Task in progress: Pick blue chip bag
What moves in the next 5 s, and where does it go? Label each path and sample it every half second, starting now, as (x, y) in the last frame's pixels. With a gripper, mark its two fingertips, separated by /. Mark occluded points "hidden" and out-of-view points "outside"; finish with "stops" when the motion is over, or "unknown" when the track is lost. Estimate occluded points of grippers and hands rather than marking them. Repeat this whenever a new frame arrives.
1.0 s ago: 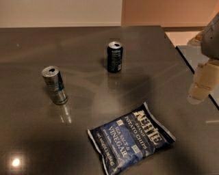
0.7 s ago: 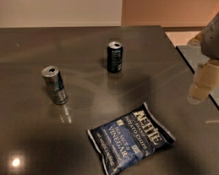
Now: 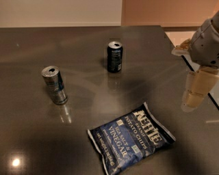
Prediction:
blue chip bag: (130, 139) (130, 139) (130, 139) (130, 139) (130, 139) (129, 139) (127, 139) (133, 123) (138, 107) (143, 84) (144, 69)
robot gripper: (172, 52)/(185, 110) (158, 67)/(180, 128) (144, 84)/(171, 148) (132, 98)/(163, 163) (126, 105)/(157, 168) (124, 114)/(148, 161) (127, 122)/(141, 149) (136, 106)/(145, 127) (144, 91)/(149, 106) (150, 68)/(155, 84) (154, 53)/(157, 70)

